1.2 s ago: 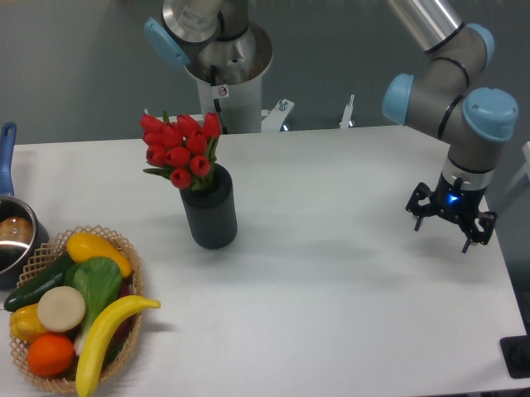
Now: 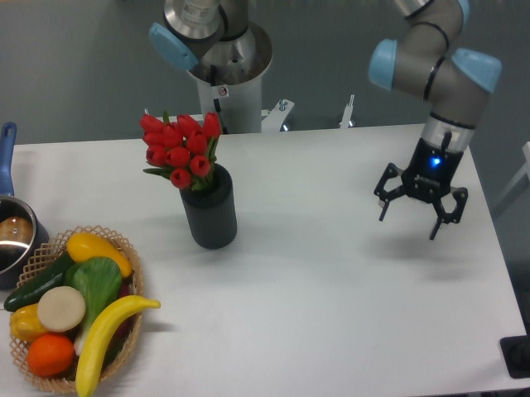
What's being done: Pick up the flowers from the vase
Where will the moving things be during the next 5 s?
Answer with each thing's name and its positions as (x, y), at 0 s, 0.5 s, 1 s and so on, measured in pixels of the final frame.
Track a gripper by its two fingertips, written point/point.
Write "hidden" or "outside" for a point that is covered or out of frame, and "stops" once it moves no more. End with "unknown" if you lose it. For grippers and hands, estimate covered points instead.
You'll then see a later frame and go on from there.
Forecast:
red tulip bouquet: (183, 156) (183, 156) (183, 156) (183, 156) (183, 156) (182, 156) (179, 159) (186, 156) (183, 135) (180, 115) (194, 97)
gripper: (428, 237)/(382, 219) (387, 219)/(341, 200) (290, 197)/(250, 174) (254, 167)/(214, 144) (236, 165)/(197, 140) (225, 170)/(188, 142) (198, 165)/(198, 165) (204, 161)/(204, 161) (206, 144)/(206, 144) (193, 123)/(193, 123) (194, 103)/(194, 103)

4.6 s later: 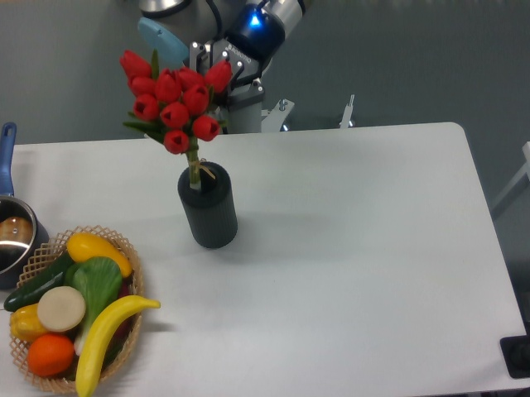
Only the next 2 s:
red tulip bouquet: (176, 108) (199, 94) (232, 91) (302, 126) (371, 161)
gripper: (190, 116)/(190, 116) (196, 102)/(196, 102) (237, 92)/(237, 92) (353, 137)/(353, 137) (384, 159)/(384, 159)

